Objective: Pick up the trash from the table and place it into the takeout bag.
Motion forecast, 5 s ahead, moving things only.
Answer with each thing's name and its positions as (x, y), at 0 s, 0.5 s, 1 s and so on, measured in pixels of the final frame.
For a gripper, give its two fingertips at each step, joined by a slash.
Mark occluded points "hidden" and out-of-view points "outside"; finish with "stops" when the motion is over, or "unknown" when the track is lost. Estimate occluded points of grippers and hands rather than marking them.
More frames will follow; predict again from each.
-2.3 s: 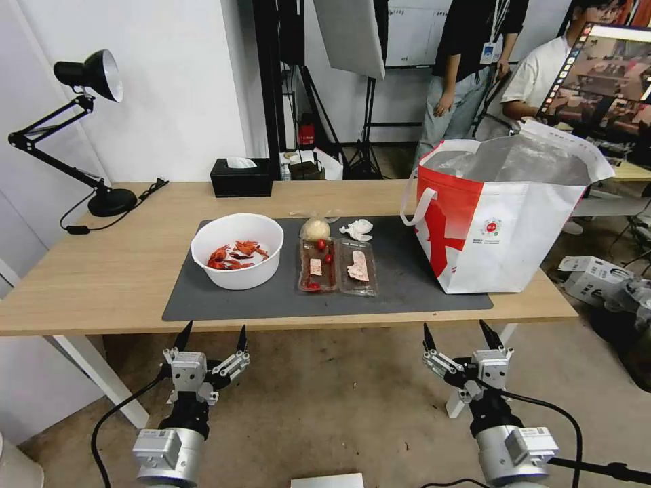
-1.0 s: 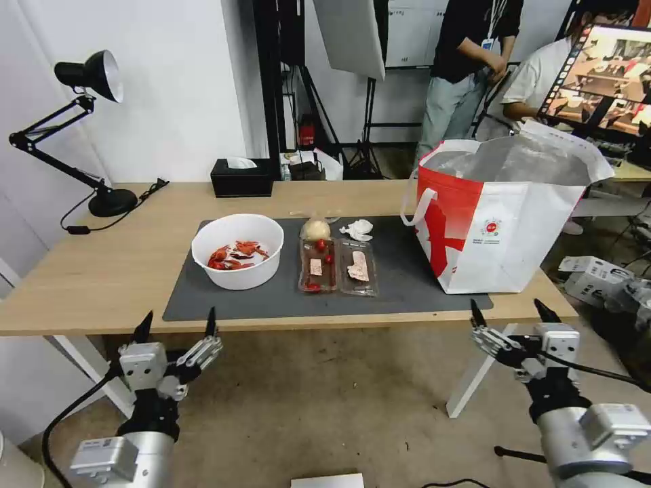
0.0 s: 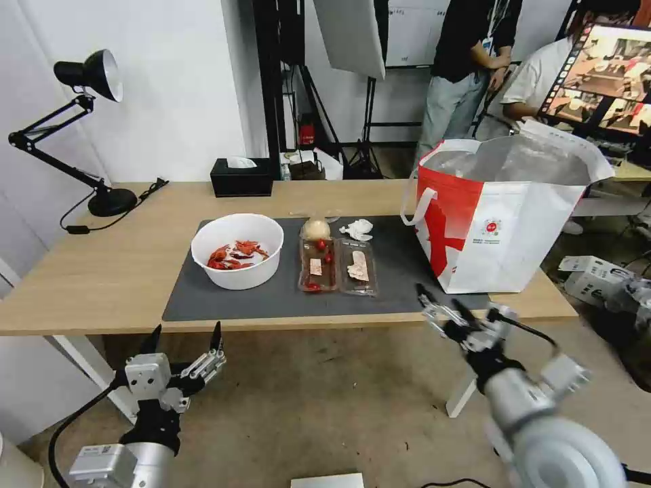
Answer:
clear plastic clamshell box: (337, 266) (337, 266) (337, 266) (337, 266) (338, 264) (338, 260) (325, 256) (311, 258) stops
robot's left gripper: (157, 331)/(219, 326) (147, 343)/(211, 339) (139, 346)/(204, 340) (137, 343)/(203, 339) (136, 340)/(201, 336) (136, 339)/(201, 335) (137, 342)/(202, 336) (152, 345)/(214, 339) (184, 332)/(237, 323) (213, 306)/(262, 300) (258, 299)/(303, 297)
robot's right gripper: (440, 297)/(408, 280) (359, 291)/(342, 261) (346, 297)/(335, 260) (344, 297)/(335, 259) (347, 293)/(338, 256) (352, 284)/(329, 256) (333, 273)/(297, 269) (356, 266)/(317, 270) (405, 267)/(366, 269) (388, 232)/(368, 237) (337, 228)/(336, 228)

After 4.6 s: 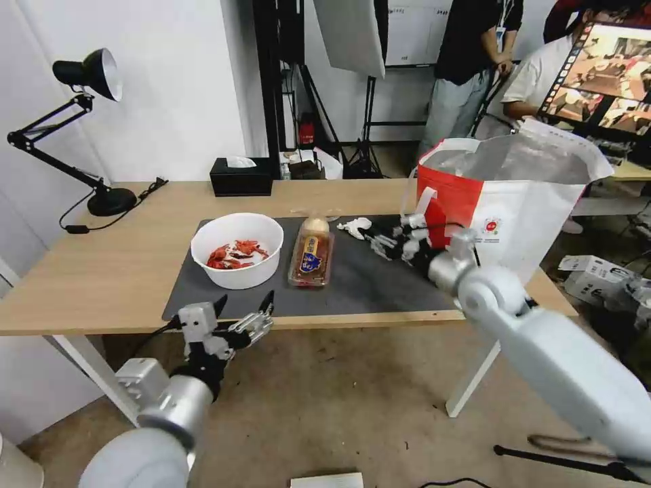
robot's left gripper: (225, 298)/(273, 293) (263, 296)/(307, 294) (260, 284)/(303, 282) (271, 278)/(312, 274) (274, 274)/(312, 269) (278, 269)/(315, 263) (282, 272)/(318, 266) (286, 276)/(315, 269) (295, 273)/(306, 271) (301, 271)/(301, 271) (296, 270)/(296, 270)
robot's right gripper: (373, 223)/(358, 229) (334, 231)/(334, 231) (308, 235)/(308, 235) (311, 242)/(311, 242) (313, 247)/(313, 247) (314, 250)/(314, 250) (312, 250)/(312, 250) (311, 248)/(311, 248) (312, 248)/(312, 248) (311, 248)/(311, 248) (314, 240)/(314, 241)

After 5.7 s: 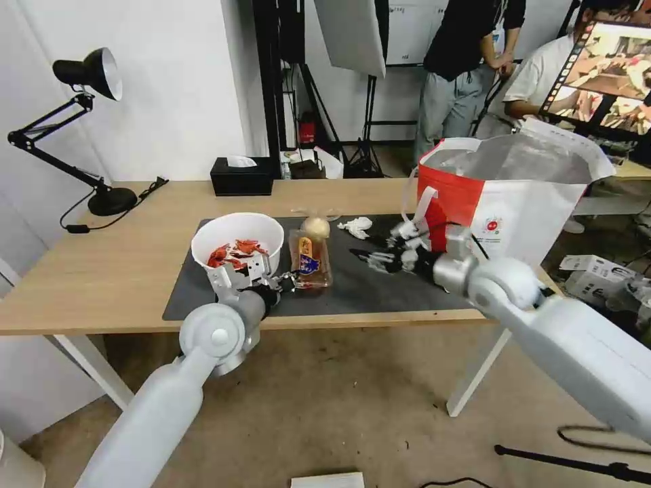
clear plastic clamshell box: (310, 259) (325, 238) (370, 197) (448, 138) (485, 121) (487, 132) hidden hidden hidden hidden hidden
robot's left gripper: (297, 271)/(297, 271) (300, 267)/(301, 267) (340, 216)/(340, 216) (434, 142)/(434, 142) (474, 130)/(474, 130) (461, 137)/(481, 143) (372, 138)/(419, 139) (251, 182)/(300, 184) (164, 262)/(223, 261) (168, 309)/(233, 304) (171, 308)/(236, 305)
robot's right gripper: (369, 238)/(353, 251) (425, 265)/(393, 289) (454, 307)/(415, 333) (463, 324)/(419, 344) (463, 322)/(418, 341) (463, 319)/(418, 338) (470, 304)/(424, 319) (482, 294)/(435, 305) (490, 293)/(440, 303) (513, 301)/(456, 306) (512, 300)/(456, 305)

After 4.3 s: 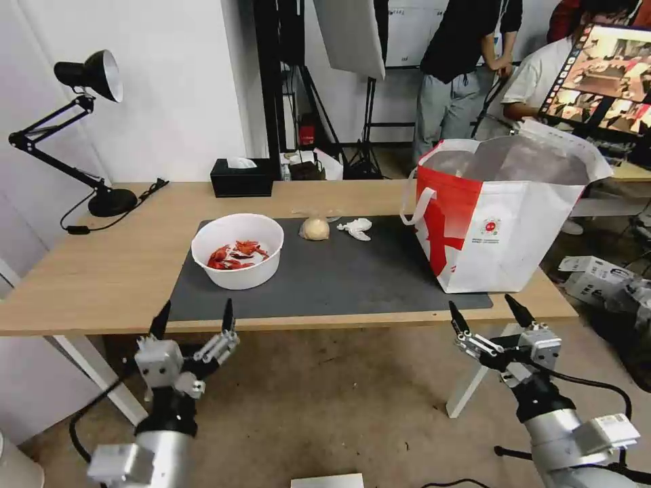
crumpled white tissue: (355, 228) (355, 228) (355, 228) (355, 228) (355, 228) (355, 228) (355, 228) (355, 227) (354, 226) (343, 191) (400, 121)
robot's left gripper: (166, 304)/(229, 300) (170, 308)/(235, 305) (181, 310)/(243, 309) (171, 319)/(233, 316) (166, 320)/(229, 316) (164, 315)/(227, 311) (161, 312)/(224, 308) (160, 308)/(223, 304) stops
robot's right gripper: (506, 297)/(452, 303) (515, 303)/(458, 307) (493, 278)/(443, 281) (419, 232)/(381, 239) (382, 215)/(348, 220) (375, 219)/(343, 222) (367, 223)/(336, 223) (362, 225)/(343, 225) (359, 226)/(358, 226) (351, 208)/(351, 208) (364, 119)/(364, 119)

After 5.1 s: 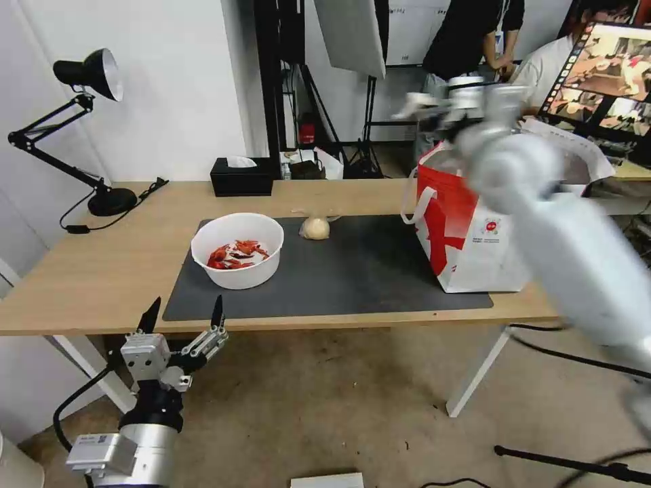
crumpled white tissue: (415, 106) (490, 164) hidden hidden hidden hidden hidden hidden hidden hidden hidden
robot's left gripper: (156, 302)/(220, 298) (161, 300)/(224, 296) (159, 301)/(223, 295) (159, 304)/(223, 298) (170, 307)/(232, 302) (172, 315)/(233, 311) (167, 314)/(229, 310) (158, 327)/(221, 322) (148, 326)/(213, 321) stops
robot's right gripper: (419, 105)/(418, 105) (520, 133)/(503, 131) (508, 141)/(462, 148) (488, 281)/(437, 294) (506, 299)/(451, 305) (509, 295)/(452, 299) (470, 267)/(423, 270) (387, 218)/(352, 224) (338, 208)/(305, 212) (328, 219)/(297, 222) (322, 222)/(310, 223)

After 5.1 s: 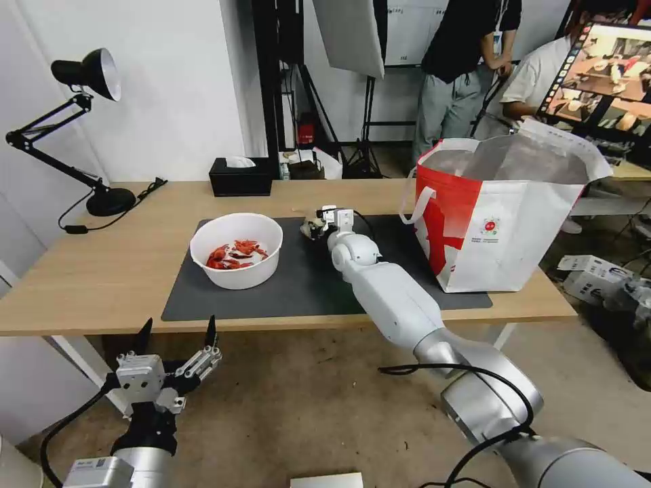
bun in clear plastic wrap: (314, 226) (364, 169) (414, 111) (452, 114) (481, 156) hidden hidden hidden hidden hidden hidden
robot's left gripper: (148, 323)/(213, 318) (148, 321)/(213, 316) (152, 313)/(217, 309) (155, 306)/(220, 302) (159, 306)/(222, 303) (159, 307)/(223, 303) (155, 306)/(219, 301) (154, 306)/(218, 301) (156, 307)/(219, 301) (158, 301)/(221, 297) (155, 256)/(209, 255)
robot's right gripper: (322, 222)/(312, 223) (317, 204)/(316, 204) (376, 103)/(374, 102) (491, 118)/(489, 118) (510, 145)/(492, 143) (530, 134)/(482, 131) (522, 176)/(466, 180) (511, 280)/(451, 289) (506, 288)/(444, 295) (503, 290)/(442, 296) (475, 296)/(420, 305)

